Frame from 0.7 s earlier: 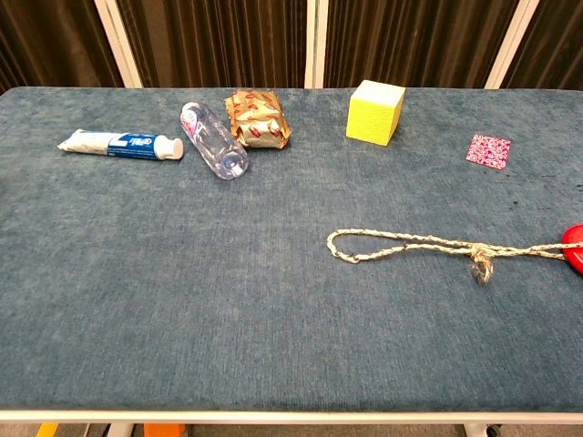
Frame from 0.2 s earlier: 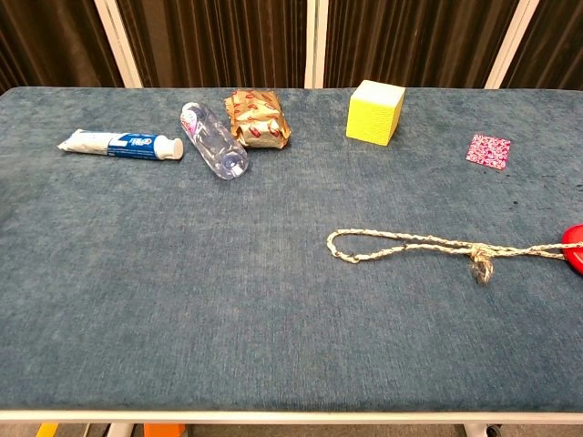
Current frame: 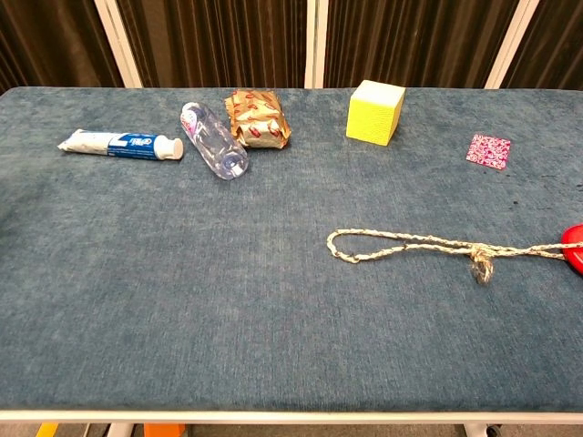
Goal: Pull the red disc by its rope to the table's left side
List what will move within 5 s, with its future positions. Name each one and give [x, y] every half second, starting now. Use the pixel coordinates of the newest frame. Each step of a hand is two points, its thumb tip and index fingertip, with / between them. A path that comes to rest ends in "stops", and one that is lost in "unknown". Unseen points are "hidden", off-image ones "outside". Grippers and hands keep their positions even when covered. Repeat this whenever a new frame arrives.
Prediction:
red disc: [579, 250] [579, 250] [579, 250] [579, 250] [579, 250] [578, 251] [552, 253] [506, 258] [484, 257] [349, 252] [144, 231]
beige knotted rope: [452, 249] [452, 249] [452, 249] [452, 249] [452, 249] [448, 250] [421, 255] [376, 260] [342, 241] [199, 205] [60, 193]
five-fingered robot hand: outside [136, 250]/[221, 146] [197, 275]/[283, 184] [274, 307]/[361, 232] [281, 302]/[364, 238] [276, 291]/[354, 237] [268, 283]/[342, 237] [264, 270]/[319, 238] [226, 221]/[235, 210] [138, 175]/[149, 158] outside

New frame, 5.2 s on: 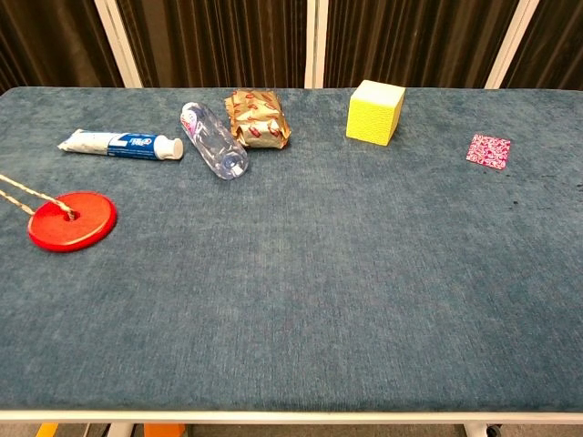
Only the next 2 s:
red disc: [72, 221] [46, 216] stops
beige knotted rope: [27, 195] [23, 194] [21, 175] [48, 193] [49, 194]

